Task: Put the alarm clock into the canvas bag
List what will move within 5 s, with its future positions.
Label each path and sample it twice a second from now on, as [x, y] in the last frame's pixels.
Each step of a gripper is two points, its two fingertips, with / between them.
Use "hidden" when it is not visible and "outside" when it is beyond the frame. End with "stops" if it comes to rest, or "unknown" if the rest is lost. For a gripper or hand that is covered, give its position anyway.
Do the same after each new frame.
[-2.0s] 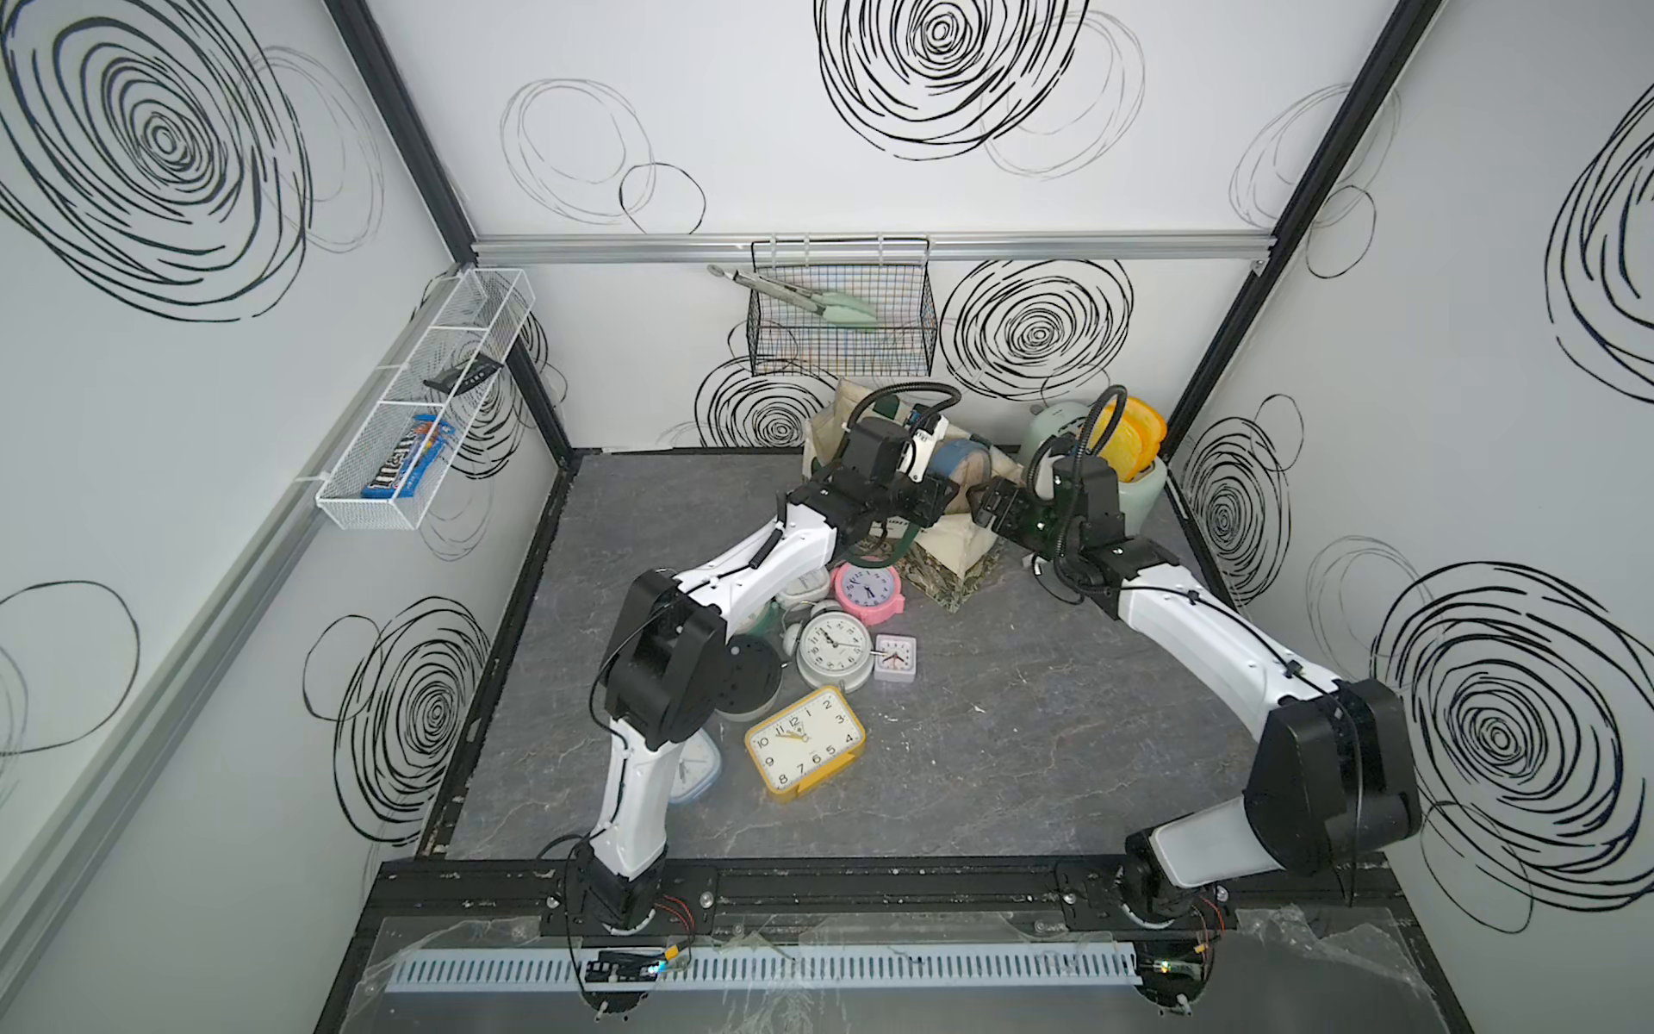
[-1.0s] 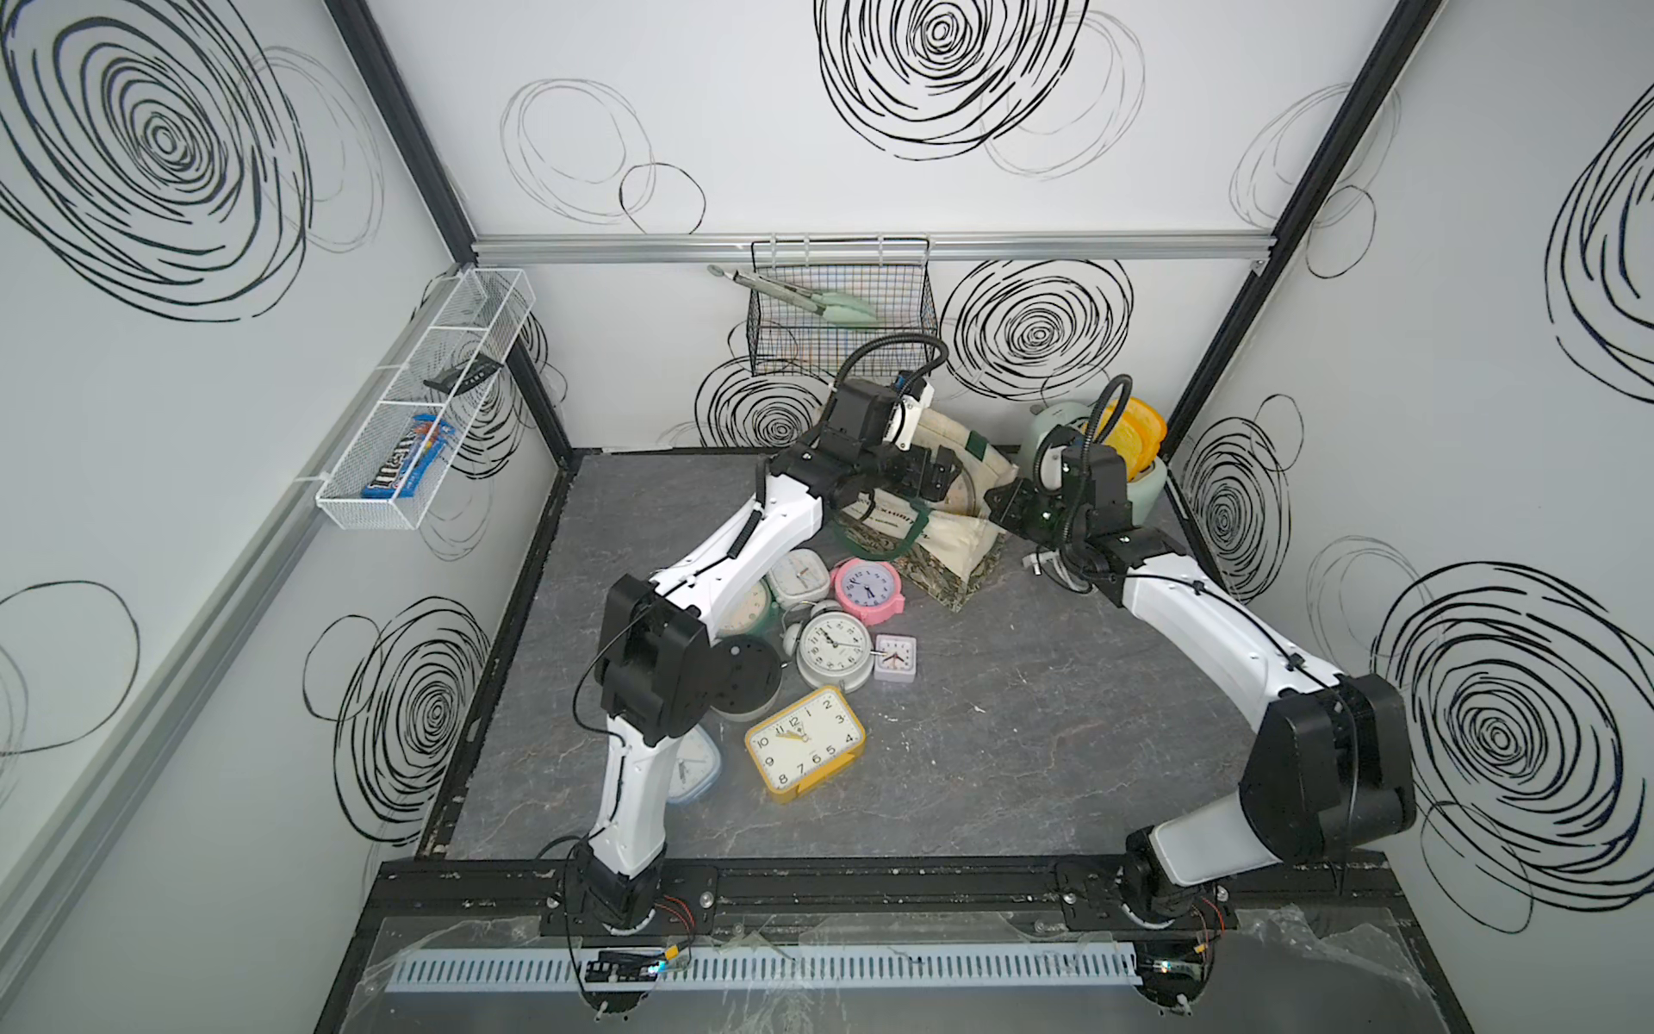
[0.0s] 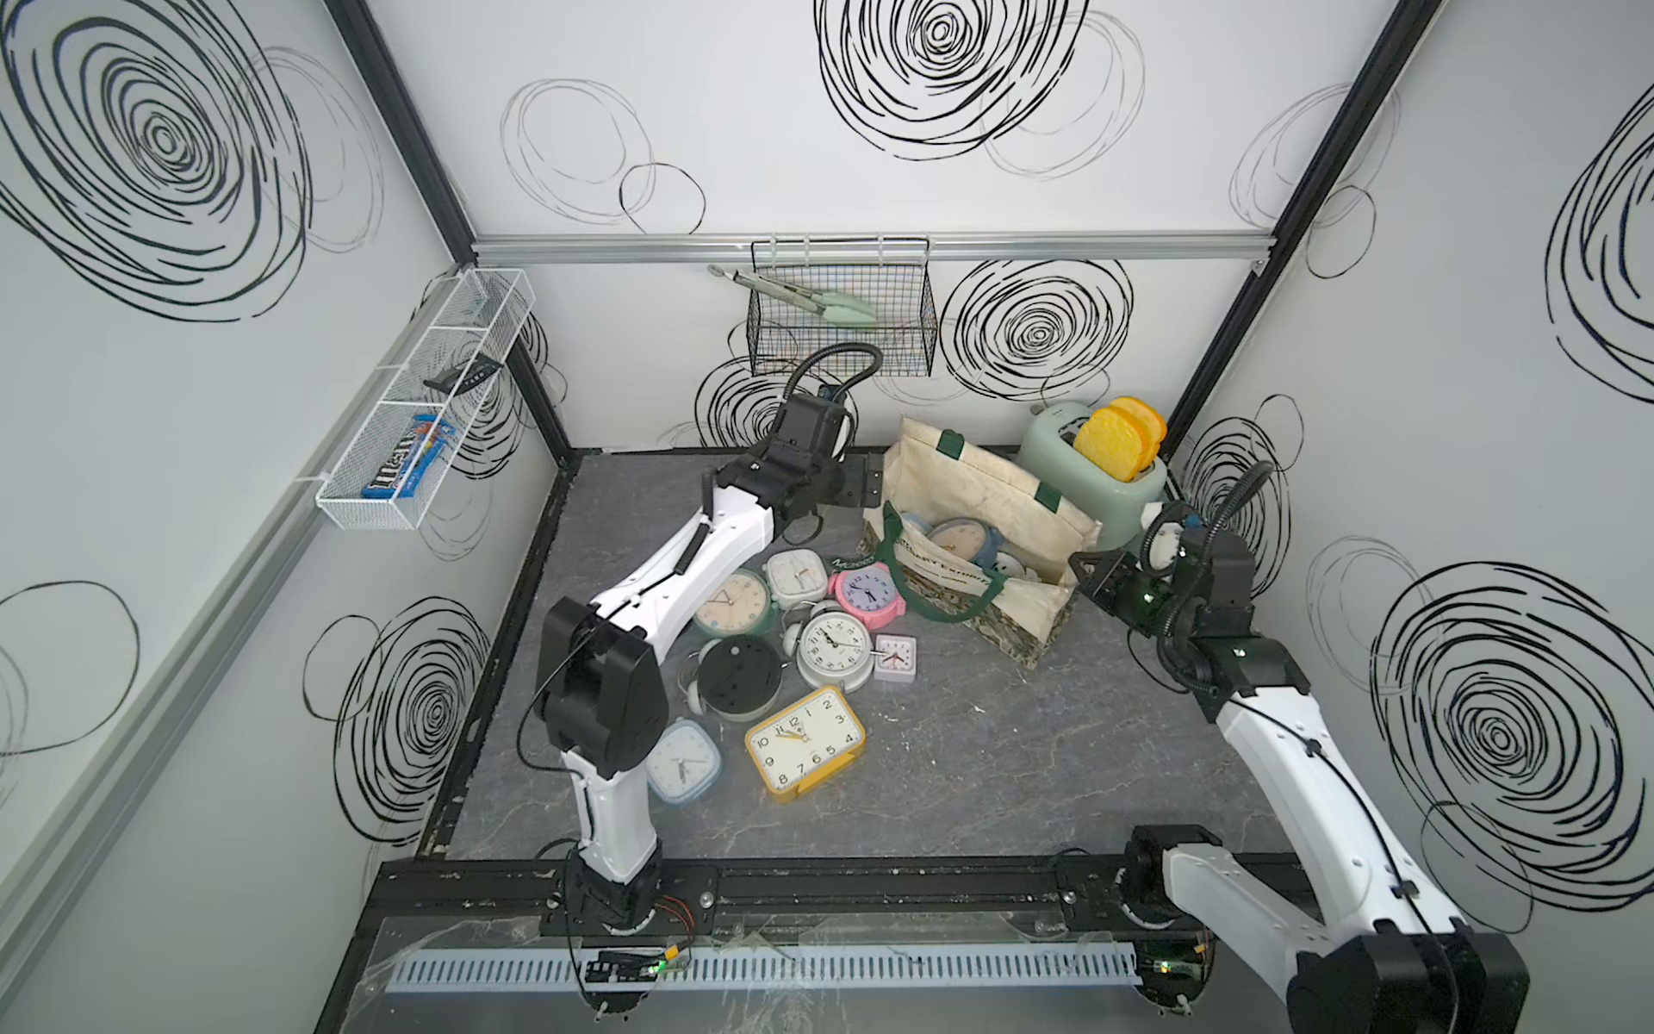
yellow rectangular alarm clock: [806, 742] [806, 742] [806, 742] [806, 742] [807, 742] [809, 742] [841, 738] stops
robot's left gripper: [823, 465]/[881, 471] [791, 498]/[852, 505] [739, 648]/[796, 650] [753, 727]/[805, 714] [749, 728]/[802, 713] [753, 754]/[806, 736] [799, 764]/[849, 751] [816, 762]/[865, 749] stops
robot's right gripper: [1071, 557]/[1072, 558] [1074, 557]/[1096, 573] [1007, 573]/[1057, 570] [893, 762]/[938, 713] [883, 792]/[924, 743] [886, 796]/[926, 749] [894, 793]/[934, 750] [878, 800]/[923, 759] [860, 792]/[909, 752] [865, 785]/[915, 745] [865, 781]/[914, 739]

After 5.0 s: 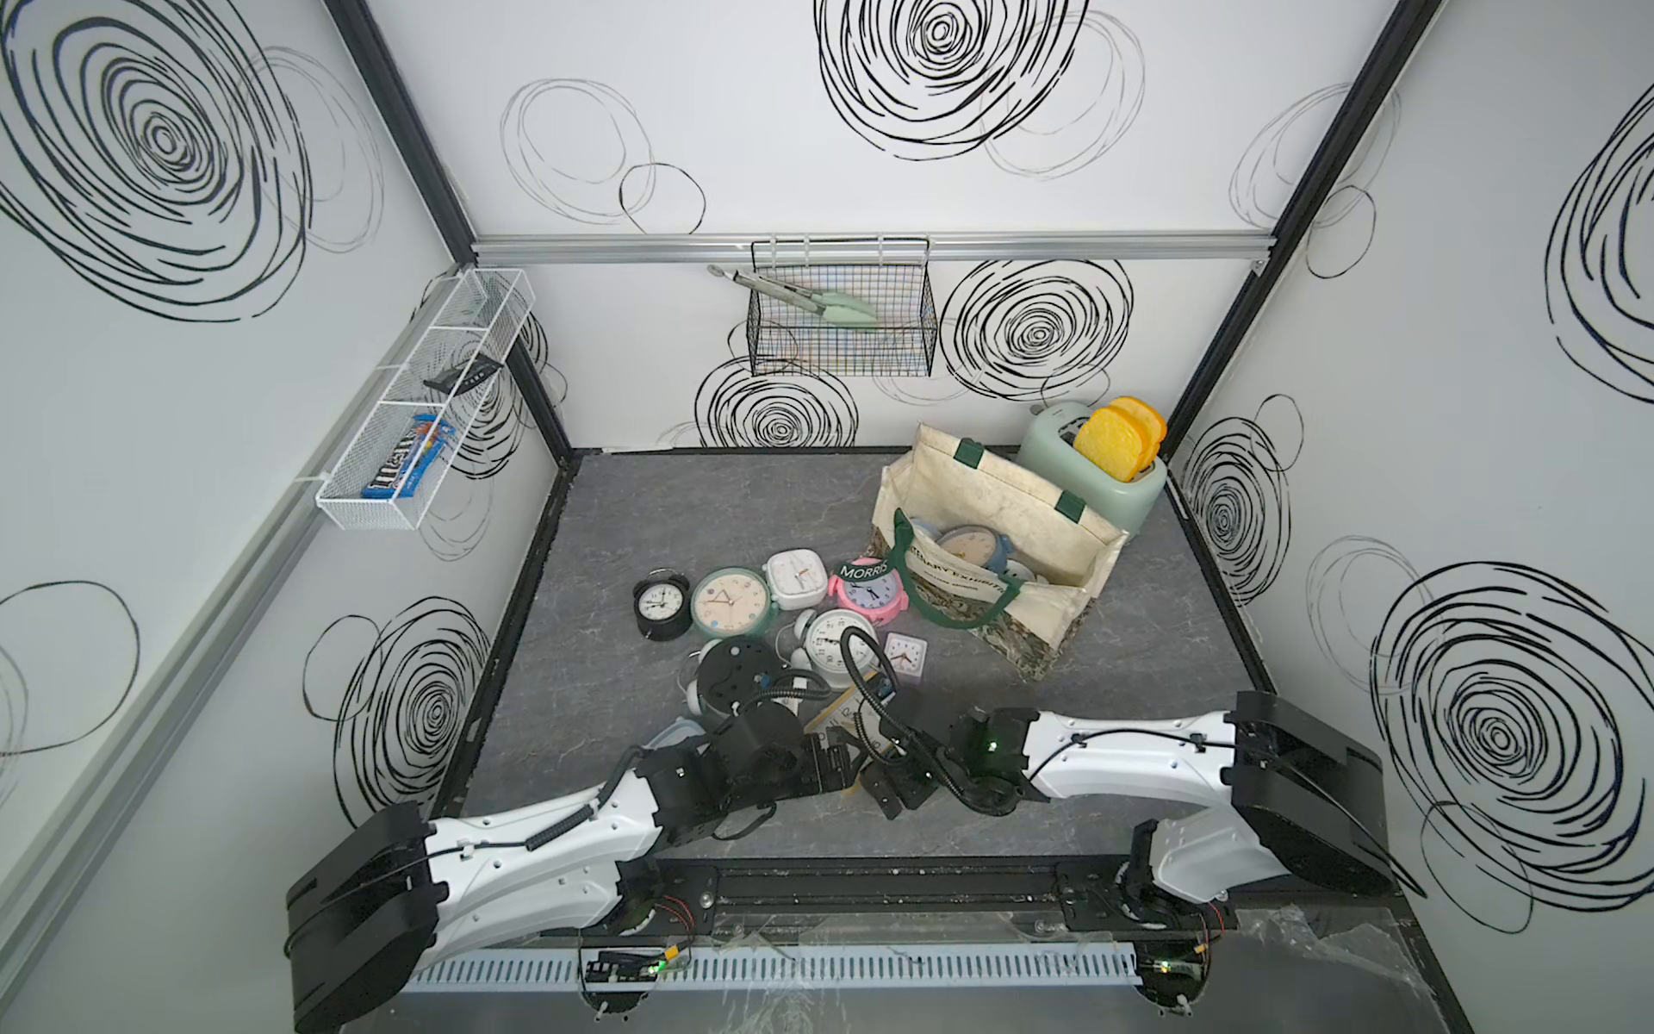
yellow rectangular alarm clock: [853, 739] [853, 737] [853, 737] [878, 689] [890, 673] [881, 657] [873, 607] [905, 479] [1023, 511] [1036, 536] [1026, 543]
robot's left gripper: [822, 758]/[869, 747] [822, 759]/[869, 748] [818, 756]/[866, 747] [810, 714]/[852, 714] [848, 693]/[888, 696] [871, 680]/[888, 679] [833, 624]/[856, 622] [886, 485]/[910, 488] [996, 502]/[1016, 512] [1019, 535]/[1037, 542] [997, 545]/[1015, 550]
robot's right gripper: [865, 781]/[914, 739] [866, 784]/[914, 740] [869, 781]/[912, 740] [883, 741]/[928, 709] [891, 730]/[933, 701] [893, 725]/[936, 698] [901, 669]/[951, 639] [1039, 527]/[1101, 542] [1081, 541]/[1130, 564] [1084, 543]/[1119, 559] [1079, 545]/[1116, 562]

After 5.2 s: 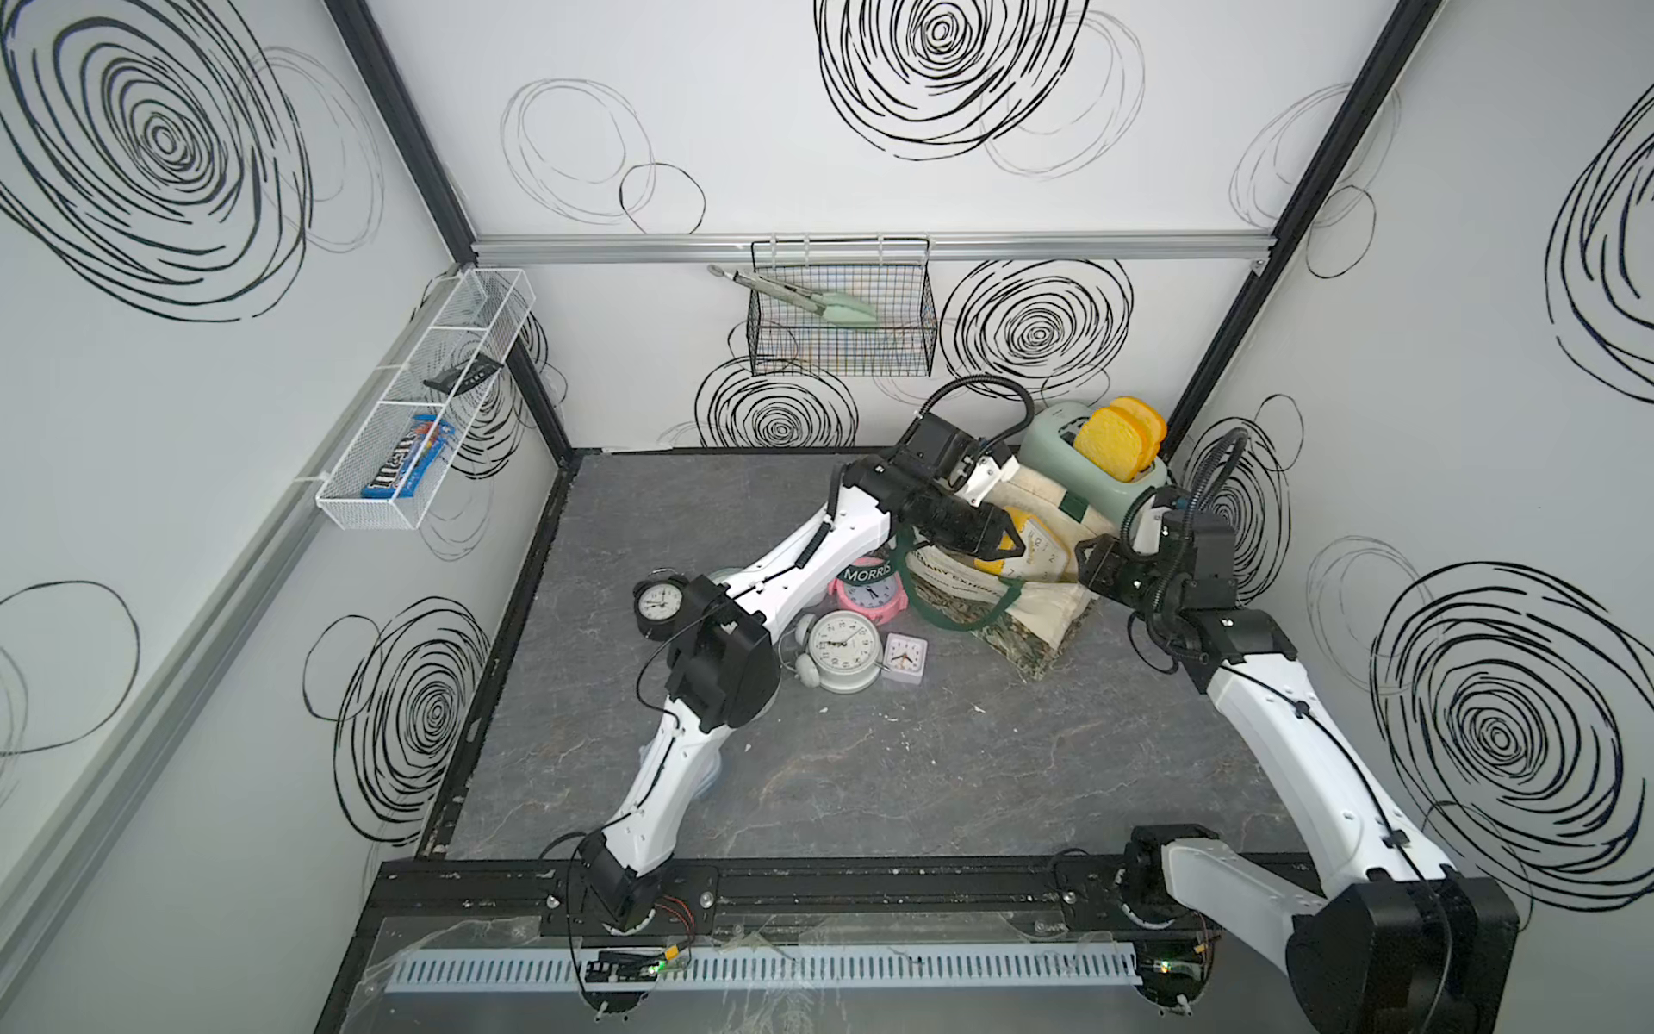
robot's left gripper: [1004, 545]/[1023, 551] [991, 533]/[1033, 543] [953, 451]/[1009, 467] [767, 513]/[833, 519] [671, 707]/[731, 677] [667, 766]/[718, 719] [664, 774]/[716, 726] [673, 769]/[728, 725] [665, 778]/[719, 731] stops
robot's right gripper: [1078, 546]/[1104, 558] [1089, 551]/[1092, 552] [1090, 554]/[1094, 556] [1064, 537]/[1112, 557] [1008, 548]/[1065, 549] [901, 644]/[953, 612] [877, 661]/[924, 625] [875, 666]/[918, 630] [872, 674]/[911, 637] [866, 689]/[903, 650] [866, 690]/[903, 651]

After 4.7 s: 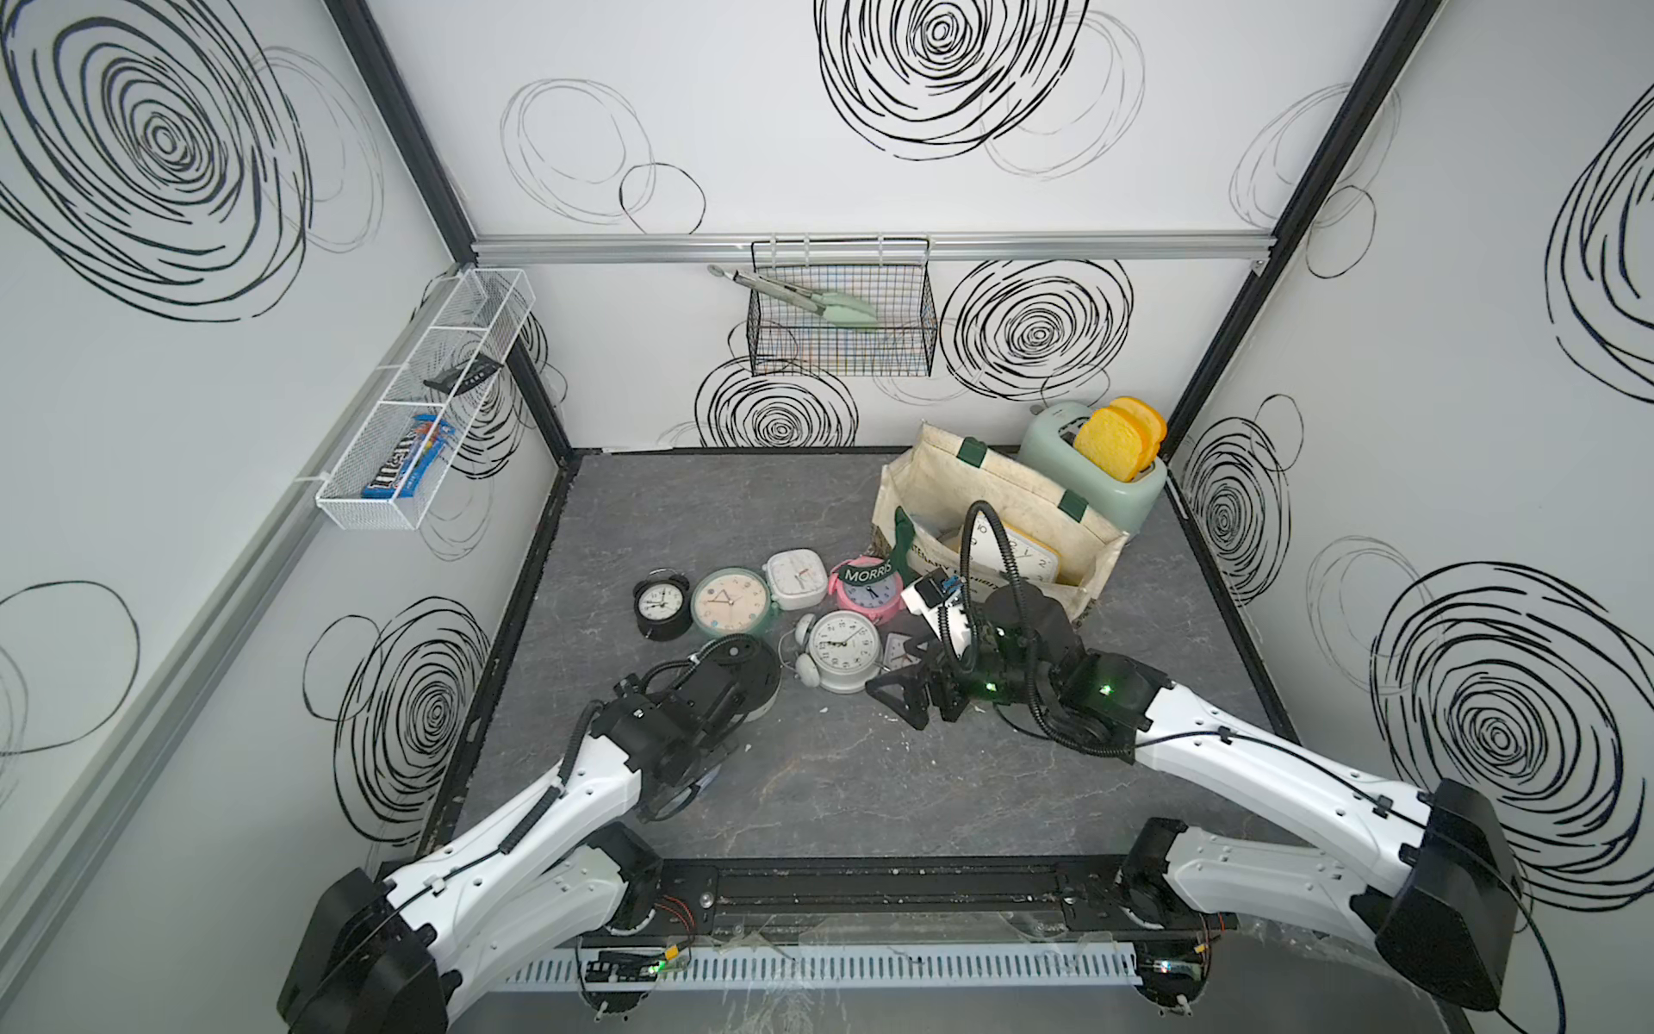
light blue square alarm clock: [685, 760] hidden hidden hidden hidden [811, 579] [858, 564] [861, 564] [858, 566] [894, 535] [1000, 478]
robot's left gripper: [665, 783]/[718, 736] [662, 783]/[716, 736] [669, 785]/[722, 739] [680, 782]/[735, 735] [697, 682]/[761, 652] [776, 579]/[840, 605] [824, 556]/[880, 602] [825, 557]/[880, 601] [822, 558]/[879, 600] [819, 558]/[873, 603] [804, 551]/[858, 599]
robot's right gripper: [866, 689]/[903, 650] [866, 690]/[903, 650] [869, 685]/[906, 647] [878, 671]/[916, 636] [903, 633]/[941, 611] [924, 568]/[958, 548] [874, 582]/[907, 557] [865, 583]/[893, 564] [859, 577]/[882, 564] [900, 535]/[919, 529] [999, 476]/[1021, 479]

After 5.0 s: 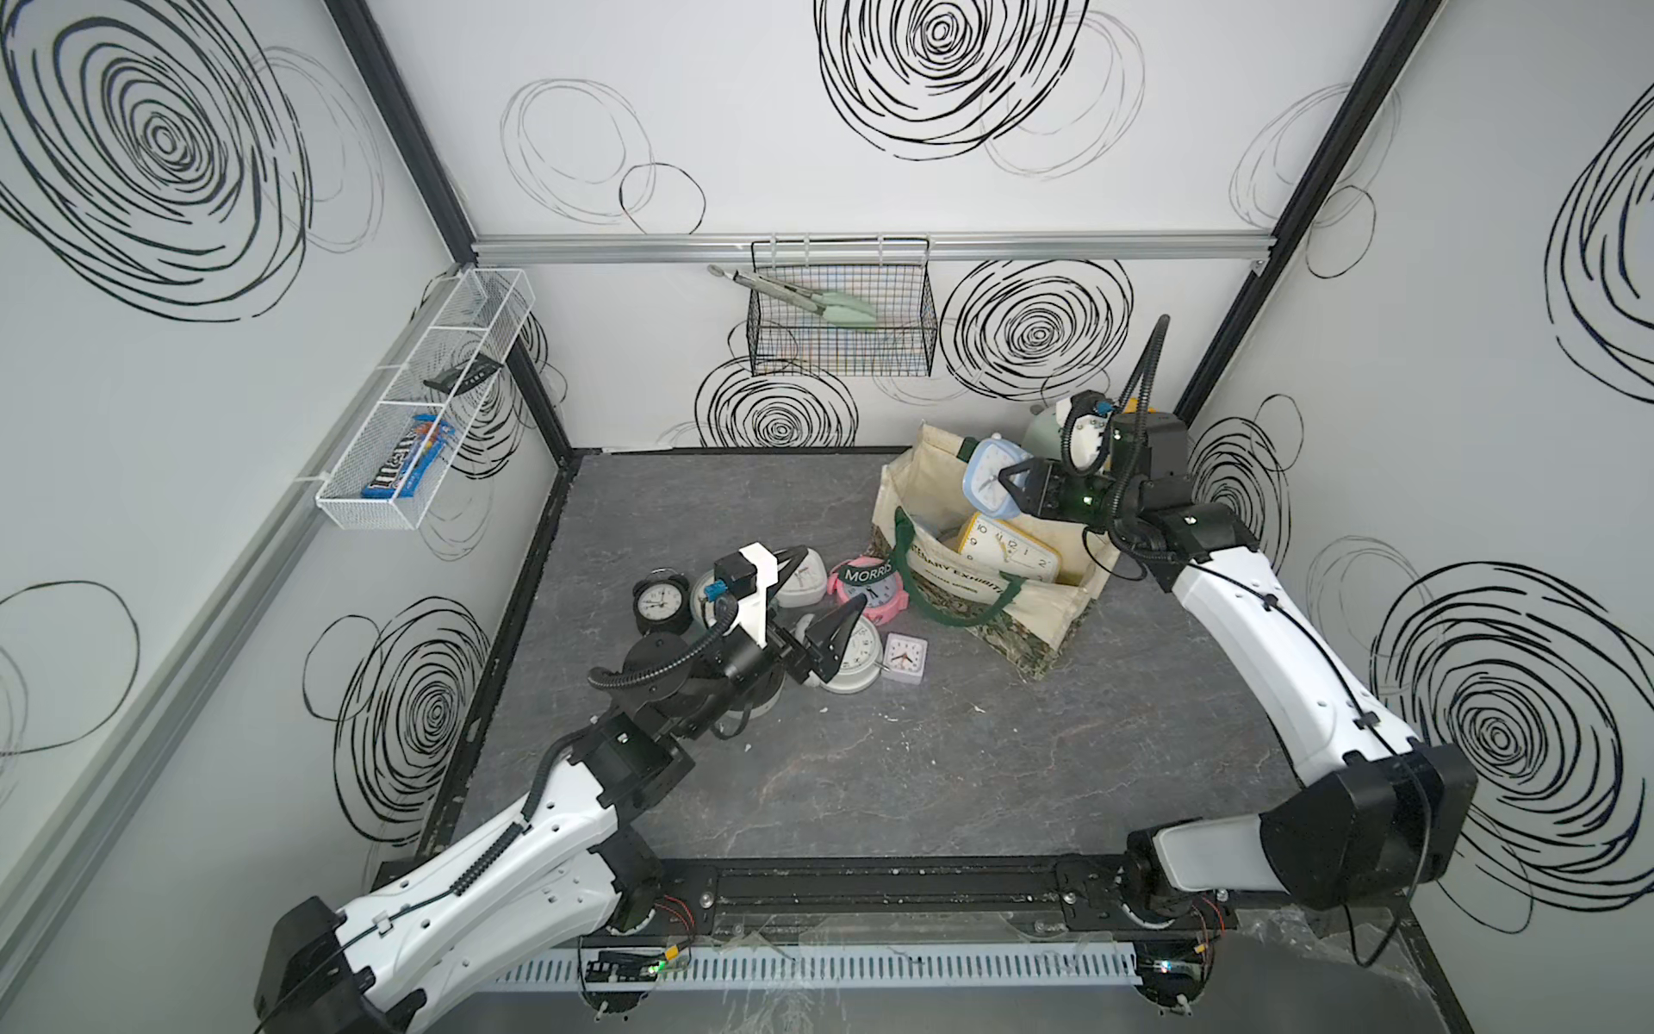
light blue square alarm clock: [1000, 478] [968, 498] [937, 518] [924, 514] stops
robot's left gripper: [804, 551]/[858, 599] [802, 554]/[856, 598] [797, 552]/[853, 595] [781, 546]/[842, 570] [702, 611]/[761, 598] [662, 670]/[688, 648] [670, 677]/[688, 661] [683, 663]/[696, 653] [700, 647]/[701, 646] [702, 631]/[702, 631] [732, 583]/[732, 583]
robot's right gripper: [999, 476]/[1021, 479] [933, 507]/[954, 508] [933, 533]/[956, 529] [928, 512]/[974, 505] [946, 512]/[1002, 504] [927, 551]/[977, 537] [929, 559]/[977, 542] [927, 570]/[970, 552] [915, 606]/[954, 586] [916, 603]/[955, 583] [914, 590]/[954, 569]

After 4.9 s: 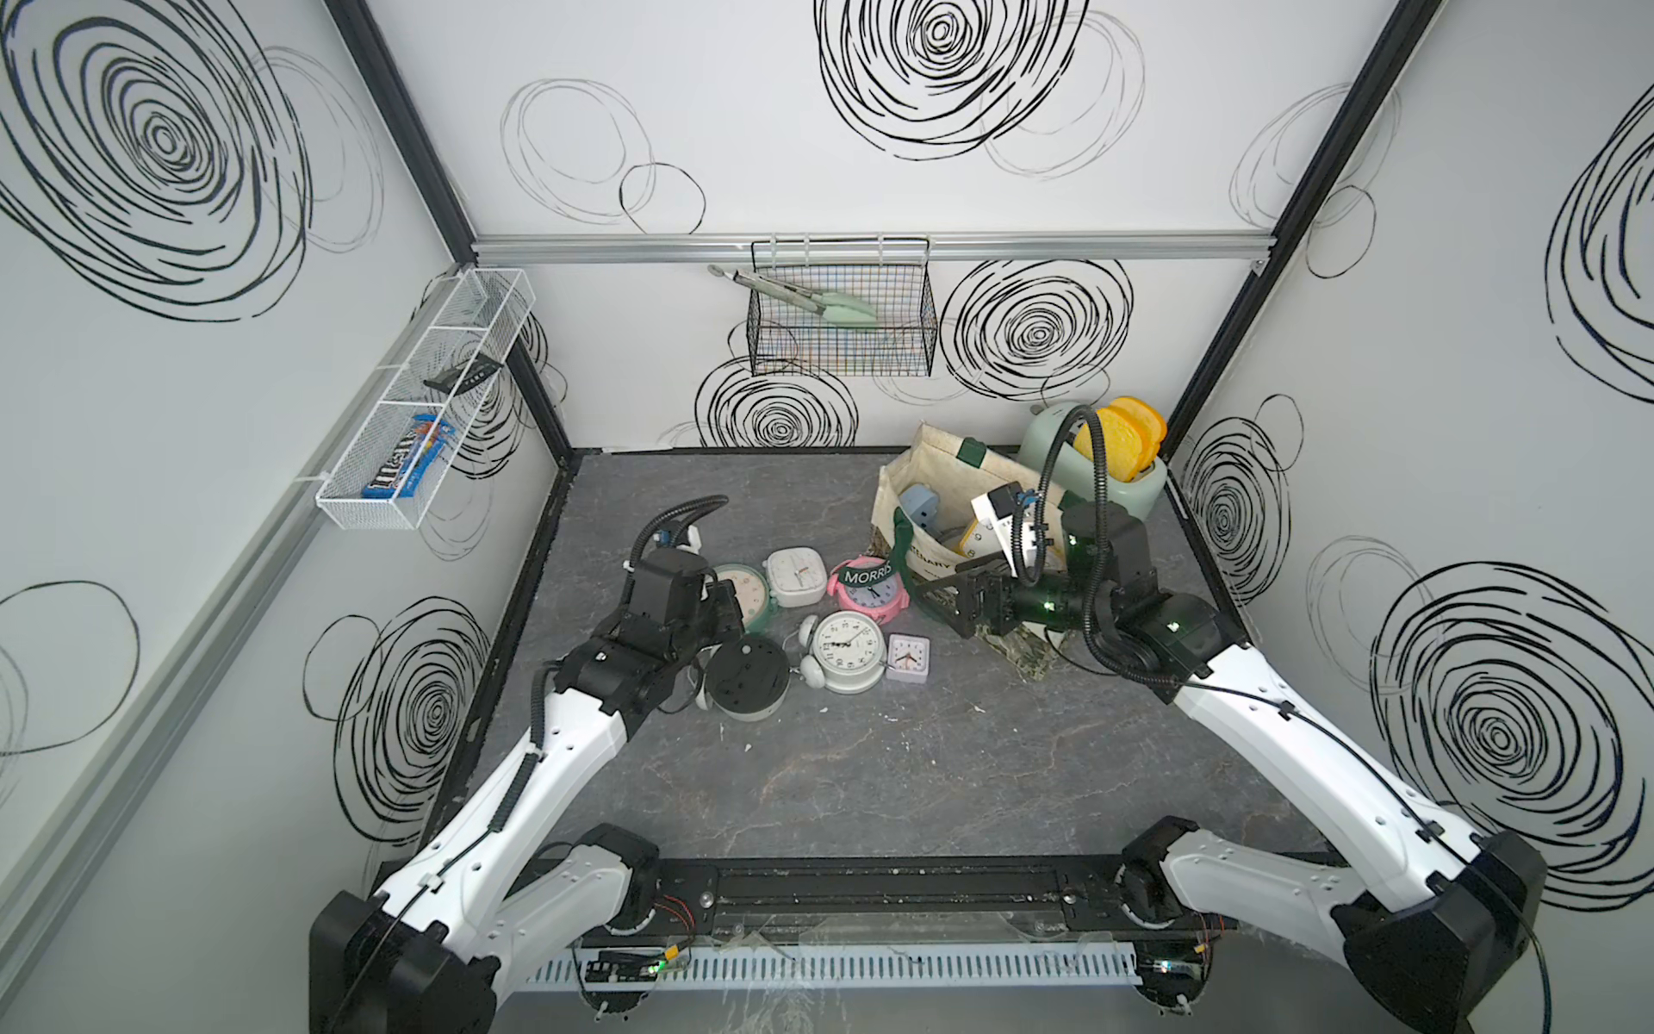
round black-backed alarm clock: [744, 677] [744, 677] [744, 677] [744, 677] [747, 677] [762, 684] [777, 690] [783, 693] [791, 680] [788, 656] [772, 623]
white twin-bell alarm clock: [845, 651] [845, 651] [845, 651] [845, 651] [848, 651] [862, 655] [876, 658] [881, 659] stops
small lilac square clock: [907, 659] [907, 659] [907, 659] [907, 659] [910, 659] [925, 660] [940, 661] [946, 662] stops
robot's left gripper: [728, 590]/[728, 590] [700, 587]/[734, 580] [667, 680]/[703, 657] [668, 676]/[698, 658] [675, 662]/[701, 647] [679, 681]/[707, 665] [705, 703]/[733, 687] [714, 699]/[737, 689] [744, 689]/[746, 688] [751, 650]/[754, 649] [765, 599]/[767, 599]

